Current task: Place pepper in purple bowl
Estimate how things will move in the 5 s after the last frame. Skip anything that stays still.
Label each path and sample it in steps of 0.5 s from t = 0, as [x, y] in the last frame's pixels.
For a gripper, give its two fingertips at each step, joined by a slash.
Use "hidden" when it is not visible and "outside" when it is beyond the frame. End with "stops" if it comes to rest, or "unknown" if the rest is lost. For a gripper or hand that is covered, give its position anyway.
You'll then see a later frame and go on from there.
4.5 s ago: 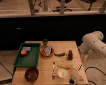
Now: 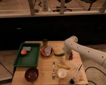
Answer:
green chili pepper: [60, 55] [60, 55] [60, 55] [60, 55] [60, 55] [60, 55] [60, 55] [60, 57] [61, 60] stops
robot's right gripper: [66, 60]/[63, 50] [65, 60]/[62, 50] [65, 60]/[62, 50] [64, 59]/[62, 50] [64, 59]/[62, 50] [64, 59]/[62, 51] [64, 58]/[62, 53] [64, 55]/[63, 54] [63, 55]/[63, 53] [66, 59]/[63, 52] [66, 60]/[63, 52]

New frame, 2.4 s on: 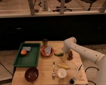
green chili pepper: [60, 55] [60, 55] [60, 56] [61, 60] stops
robot's right gripper: [64, 59]/[62, 50] [64, 58]/[62, 52] [64, 56]/[63, 54] [63, 54]/[63, 53] [65, 59]/[63, 52] [66, 60]/[63, 52] [66, 60]/[64, 53] [66, 60]/[64, 54] [66, 59]/[65, 55] [67, 62]/[63, 53] [66, 62]/[62, 53]

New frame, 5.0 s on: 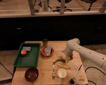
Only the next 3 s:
green chili pepper: [61, 60] [61, 60] [60, 60] [59, 59] [58, 58] [57, 57] [56, 56]
robot's right gripper: [66, 62]/[62, 53] [64, 63]/[60, 54] [62, 61]/[61, 57] [62, 57]/[62, 56] [61, 55]/[61, 55] [59, 55]/[59, 54] [57, 55]/[57, 54]

